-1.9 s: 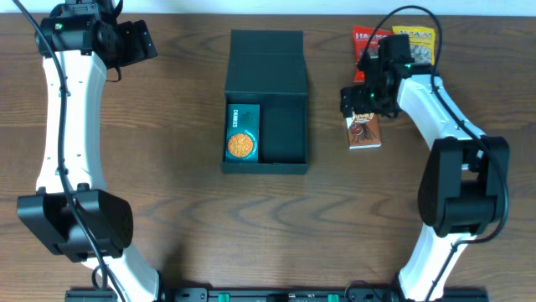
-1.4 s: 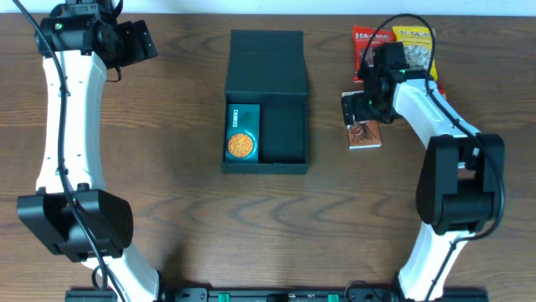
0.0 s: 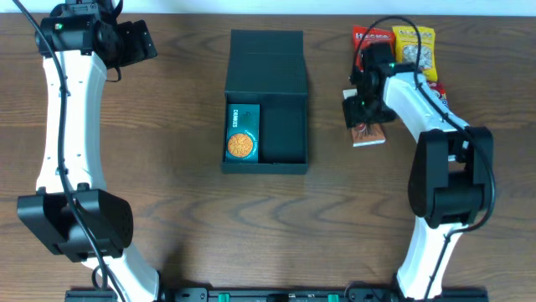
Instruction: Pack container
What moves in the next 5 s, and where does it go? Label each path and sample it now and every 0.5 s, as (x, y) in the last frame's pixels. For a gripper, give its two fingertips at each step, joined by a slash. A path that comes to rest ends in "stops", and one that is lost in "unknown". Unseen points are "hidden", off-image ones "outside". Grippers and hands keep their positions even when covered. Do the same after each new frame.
brown Pocky box: (364, 117) (320, 117) (288, 122) (279, 128) (279, 128) (279, 128) (279, 127) (280, 118) (279, 116) (275, 124) (271, 132)
robot's right gripper: (350, 119)/(374, 115) (312, 93)/(338, 88) (266, 115)/(297, 110) (271, 117)/(301, 110) (273, 129)/(298, 119) (274, 134)/(296, 124) (279, 134)/(284, 132) (278, 119)/(282, 117) (284, 111)/(287, 111) (278, 116)/(287, 120) (281, 110)/(298, 117)

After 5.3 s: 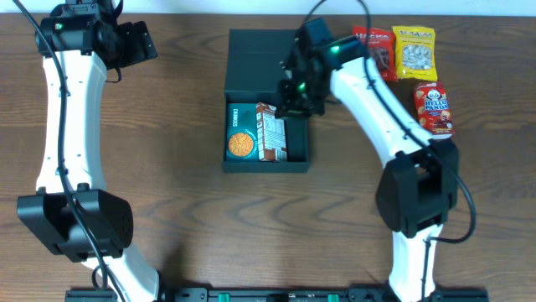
red Hello Panda box: (433, 110) (433, 110) (433, 110) (433, 110) (433, 110) (433, 110) (431, 110) (421, 108) (411, 107) (394, 98) (348, 60)
robot's right gripper: (277, 117)/(280, 117) (261, 125)/(261, 125) (265, 137)/(265, 137) (312, 89)/(313, 88) (423, 92)/(467, 87) (426, 110)/(467, 107) (416, 108)/(455, 106) (412, 109)/(450, 107) (415, 109)/(441, 109) (379, 104)/(401, 102) (332, 57)/(357, 52)

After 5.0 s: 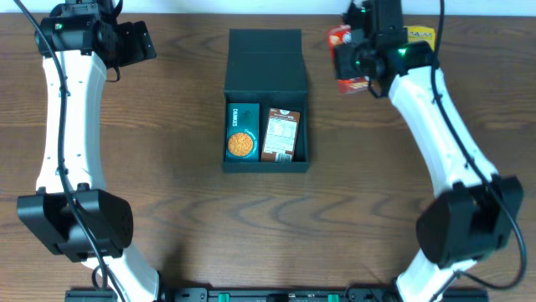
red Hello Panda box: (348, 60) (315, 80) (283, 100) (255, 117) (250, 120) (245, 127) (243, 132) stops
robot's left gripper: (101, 58)/(144, 47) (82, 63)/(125, 49) (76, 66)/(119, 51) stops
robot's right gripper: (332, 57)/(357, 52) (268, 88)/(293, 83) (257, 105)/(281, 105) (242, 118)/(266, 117) (239, 116)/(263, 118) (231, 122)/(256, 124) (230, 123)/(254, 124) (255, 108)/(255, 108) (235, 132)/(235, 132) (235, 139)/(235, 139) (280, 68)/(280, 68)

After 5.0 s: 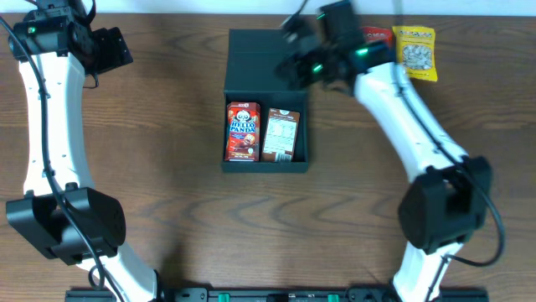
red Hacks candy bag: (373, 54) (373, 54) (373, 54) (373, 54) (373, 54) (373, 53) (373, 52) (373, 51) (369, 57) (364, 65) (364, 65)
robot's right gripper: (280, 68)/(280, 68) (368, 31)/(369, 31) (370, 51)/(407, 55) (367, 57)/(401, 61) (368, 59)/(395, 62) (365, 59)/(394, 63) (369, 60)/(389, 63) (380, 61)/(380, 61) (373, 68)/(373, 68) (370, 48)/(370, 48) (355, 57)/(390, 63)

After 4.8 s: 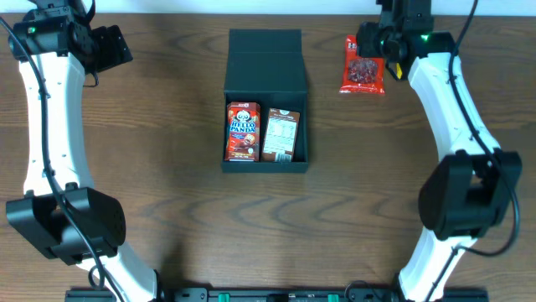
red Hacks candy bag: (364, 65) (364, 65) (363, 63) (361, 60) (346, 54) (329, 60) (307, 86) (286, 104) (279, 123) (282, 131) (283, 131)
robot's right gripper: (357, 39)/(383, 41) (360, 64)/(393, 72) (353, 72)/(376, 77) (365, 71)/(365, 71) (362, 61)/(363, 61) (349, 43)/(350, 43) (310, 97)/(311, 97) (293, 116)/(293, 116) (283, 134)/(287, 134) (281, 135)/(297, 136) (284, 121)/(284, 121)

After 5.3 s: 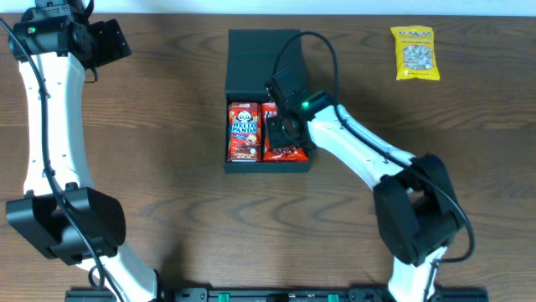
yellow Hacks candy bag: (415, 53) (415, 53) (415, 53) (415, 53) (415, 53) (415, 53) (415, 53) (415, 52) (415, 50) (405, 49) (393, 49)
robot's left gripper: (75, 60)/(118, 45) (75, 60)/(118, 45) (75, 61)/(118, 46) (75, 61)/(118, 46) (76, 64)/(119, 49) (76, 66)/(119, 51) (76, 67)/(119, 52) (75, 67)/(118, 53) (77, 72)/(120, 58) stops
robot's right gripper: (282, 137)/(282, 137) (288, 113)/(288, 113) (292, 129)/(292, 129) (294, 118)/(294, 118) (387, 42)/(412, 43) (392, 59)/(433, 57) (393, 48)/(430, 50) (404, 59)/(439, 65) (401, 64)/(430, 69) (414, 65)/(415, 65) (397, 66)/(397, 66)

